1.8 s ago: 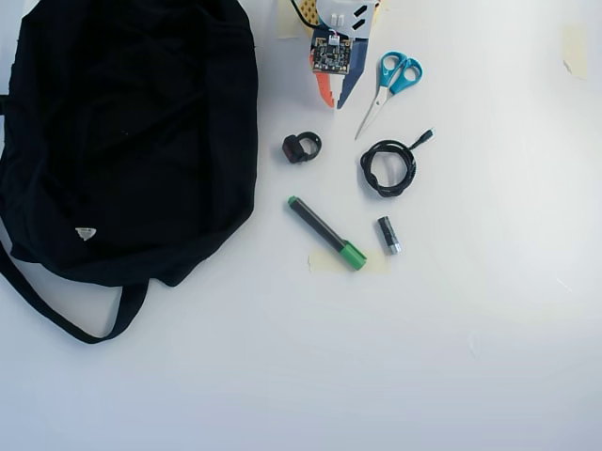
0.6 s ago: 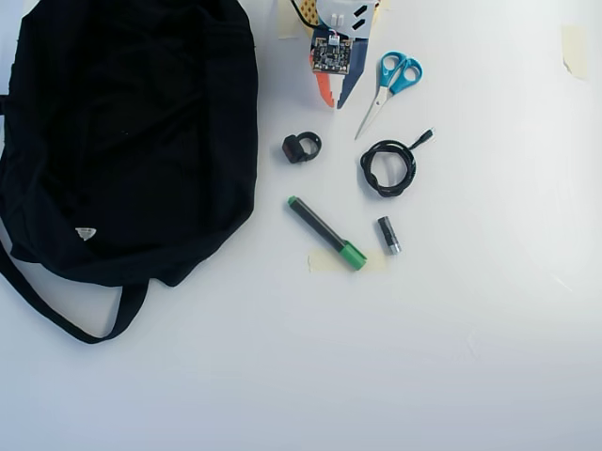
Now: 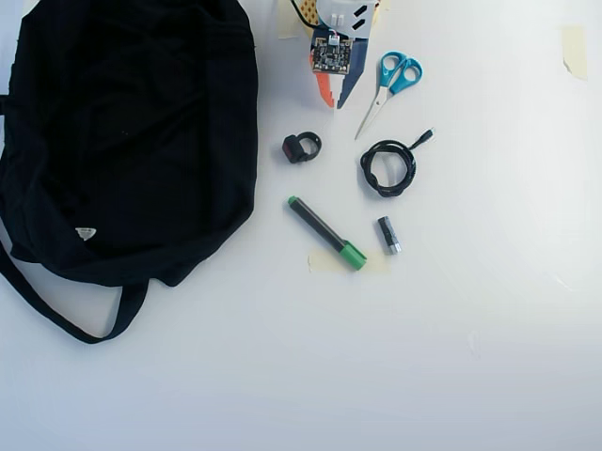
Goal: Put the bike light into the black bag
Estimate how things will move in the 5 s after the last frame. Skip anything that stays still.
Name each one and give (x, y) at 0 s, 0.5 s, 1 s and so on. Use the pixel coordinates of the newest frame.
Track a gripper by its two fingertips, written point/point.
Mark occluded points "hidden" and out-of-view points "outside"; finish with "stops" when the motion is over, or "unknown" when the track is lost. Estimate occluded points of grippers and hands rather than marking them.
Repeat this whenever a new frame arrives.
orange and blue gripper: (332, 107)/(339, 108) (340, 113)/(348, 114) (350, 140)/(359, 141) (359, 205)/(369, 207) (356, 246)/(367, 248) (346, 234)/(356, 236) (337, 223)/(346, 224) (335, 184)/(345, 185) (341, 153)/(350, 154) (351, 148)/(360, 149) (338, 147)/(349, 146)

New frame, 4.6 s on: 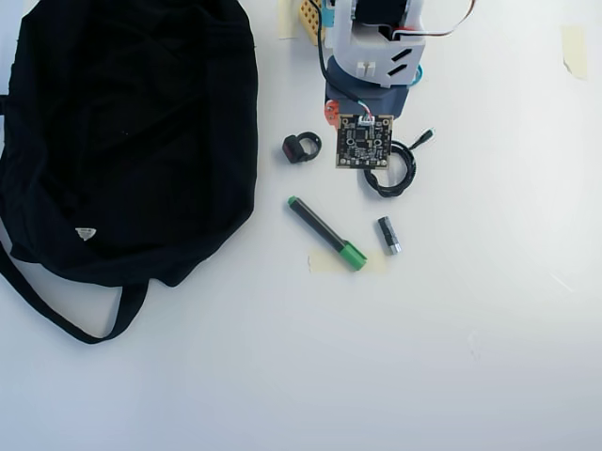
orange and blue gripper: (354, 148)/(362, 148) (334, 146)/(346, 145) (314, 145)/(330, 142) (294, 144)/(313, 138) (281, 149)/(312, 140) (270, 158)/(310, 142) (264, 163)/(308, 146) (262, 167)/(307, 147) (269, 165)/(306, 147) (281, 160)/(305, 148) (286, 159)/(305, 149)

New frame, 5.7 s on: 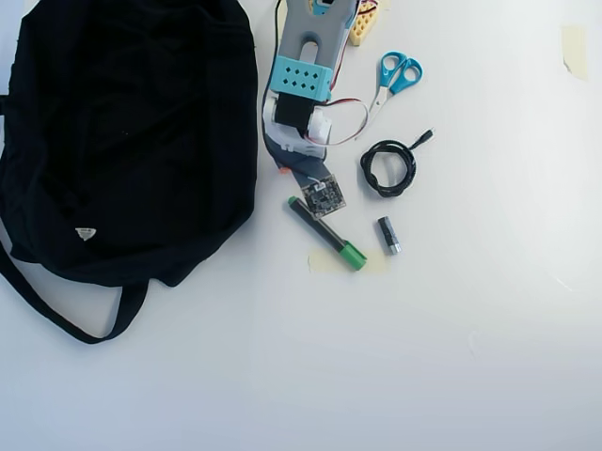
black bike light with strap: hidden hidden hidden (299, 175) (268, 169) (184, 146) (134, 108) (115, 76) (121, 96) stops
orange and blue gripper: (286, 161)/(305, 151) (284, 166)/(306, 158) (285, 178)/(309, 173) (273, 182)/(300, 180) (241, 171)/(267, 174) (159, 141)/(182, 151) (116, 100)/(133, 113) (110, 68)/(122, 82) (169, 109)/(182, 121) (282, 157)/(292, 161) (318, 141)/(327, 143)

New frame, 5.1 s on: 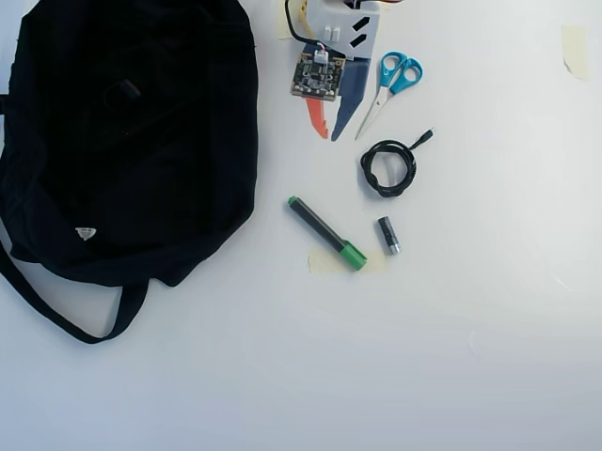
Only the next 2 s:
orange and blue gripper: (325, 138)/(334, 140) (327, 122)/(335, 124) (328, 119)/(336, 120) (329, 109)/(337, 110) (329, 109)/(337, 110)

